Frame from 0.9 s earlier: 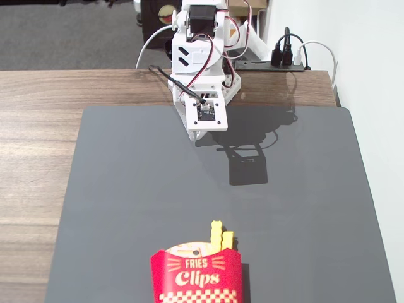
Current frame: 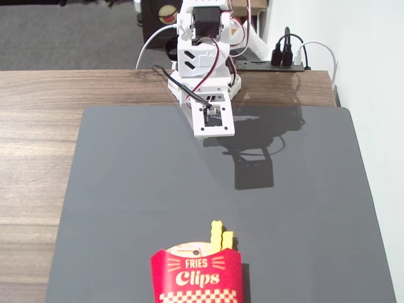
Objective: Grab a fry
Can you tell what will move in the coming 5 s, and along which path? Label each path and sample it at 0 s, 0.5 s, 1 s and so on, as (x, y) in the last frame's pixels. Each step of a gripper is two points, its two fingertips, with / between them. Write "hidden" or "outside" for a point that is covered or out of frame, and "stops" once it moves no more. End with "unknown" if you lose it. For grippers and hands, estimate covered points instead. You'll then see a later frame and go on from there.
yellow crinkle fry: (215, 253) (215, 253) (215, 253) (215, 253) (215, 253) (216, 253) (216, 253) (209, 231) (198, 194) (198, 163) (203, 147)
gripper: (201, 139)/(201, 139) (197, 152)/(217, 152) (199, 188)/(221, 190) (205, 212)/(227, 214) (208, 231)/(230, 233) (211, 235)/(222, 236) (214, 235)/(219, 236) (214, 208)/(219, 208) (199, 169)/(204, 170) (196, 141)/(202, 141) (198, 124)/(204, 125)

